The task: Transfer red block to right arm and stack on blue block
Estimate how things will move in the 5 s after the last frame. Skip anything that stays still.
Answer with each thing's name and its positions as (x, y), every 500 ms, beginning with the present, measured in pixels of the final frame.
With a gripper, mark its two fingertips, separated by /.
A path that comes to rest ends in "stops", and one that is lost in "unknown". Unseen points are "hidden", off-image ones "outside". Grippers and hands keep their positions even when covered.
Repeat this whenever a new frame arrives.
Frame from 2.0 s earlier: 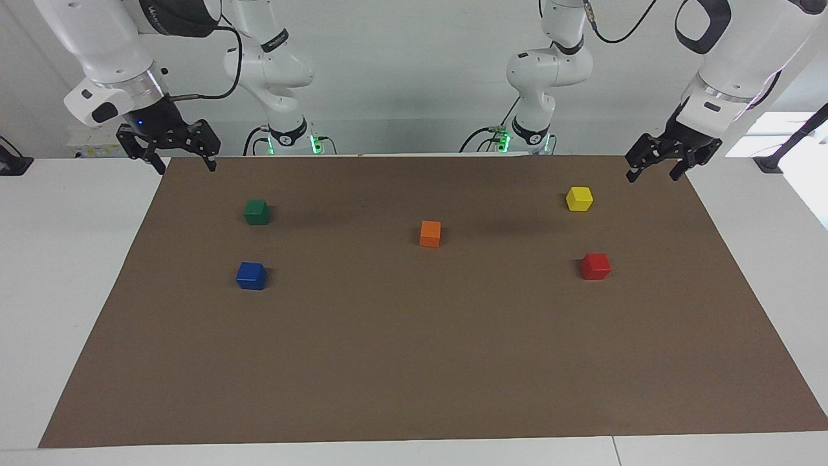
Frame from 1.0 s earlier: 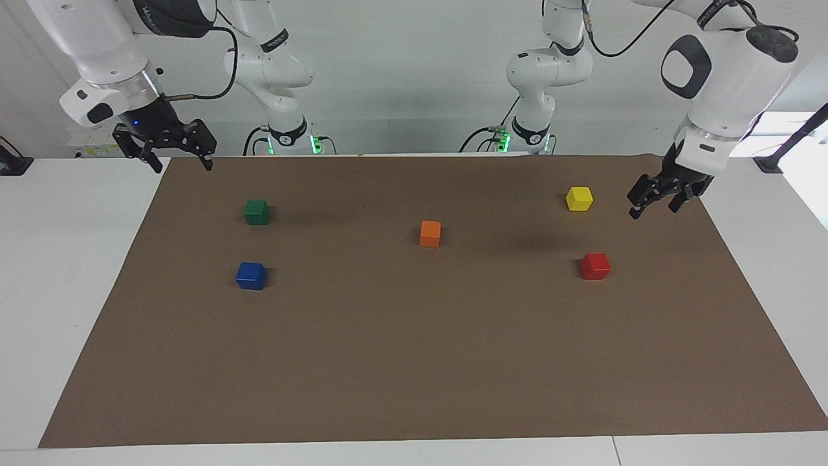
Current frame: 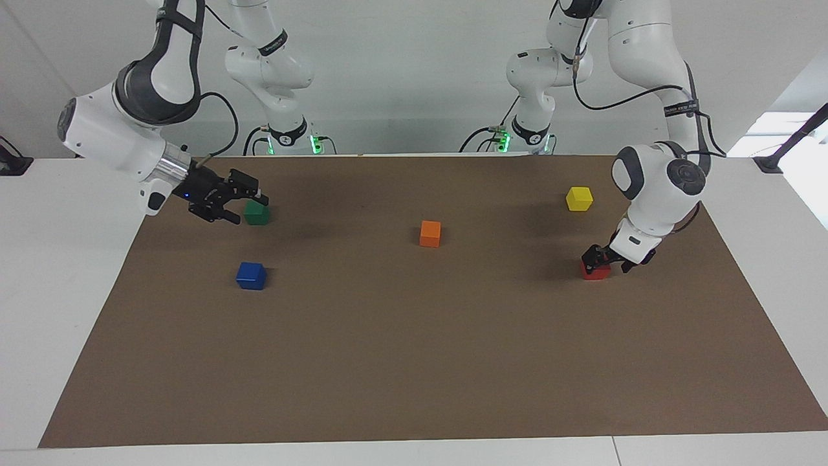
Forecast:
red block: (595, 265) (595, 265) (599, 250) (553, 200) (477, 141) (427, 151) (420, 149) (419, 155) (419, 160) (422, 163) (428, 170)
robot's left gripper: (589, 273)/(623, 271) (582, 273)/(614, 272) (586, 264)/(605, 263) (551, 207)/(564, 197) (476, 159)/(480, 142) (427, 168)/(426, 150) (422, 166)/(417, 148) (422, 171)/(416, 153) (422, 178)/(415, 159) (427, 181)/(418, 155) (530, 186)/(515, 158)
robot's right gripper: (241, 220)/(267, 203) (282, 227)/(295, 203) (319, 222)/(316, 192) (372, 186)/(351, 157) (396, 169)/(367, 148) (411, 171)/(378, 159) (418, 171)/(384, 159) (434, 171)/(402, 159) (436, 168)/(416, 159) (437, 168)/(418, 159) (442, 175)/(426, 165)

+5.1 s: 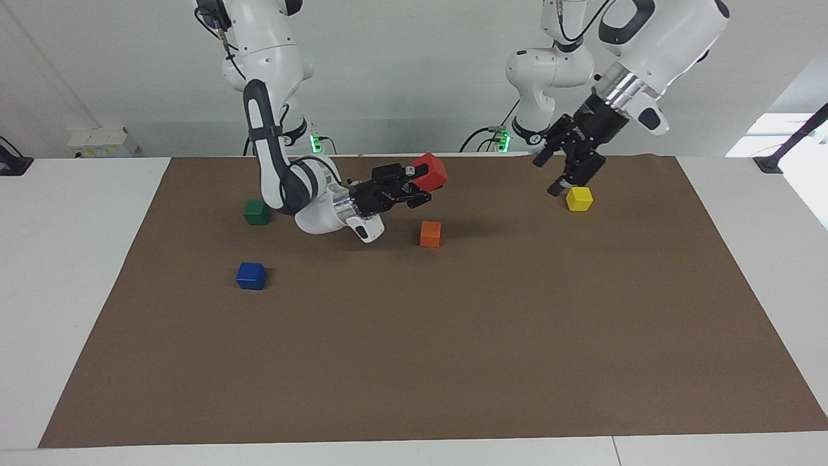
red block: (430, 172) (386, 175) (336, 185) (277, 204) (256, 239) (247, 260) (245, 268) stops
robot's left gripper: (556, 194)/(541, 167) (611, 241)/(621, 218) (631, 244)/(664, 230) (616, 232)/(654, 222) (617, 203)/(655, 192) (620, 194)/(659, 186) (621, 176)/(663, 170) stops
robot's right gripper: (441, 181)/(427, 169) (392, 190)/(394, 171) (332, 197)/(349, 185) (269, 212)/(293, 210) (245, 248)/(269, 248) (237, 270)/(260, 271) (233, 277)/(256, 278) (234, 277)/(256, 277) (229, 275)/(259, 276) (208, 253)/(250, 254) (196, 207)/(242, 204)

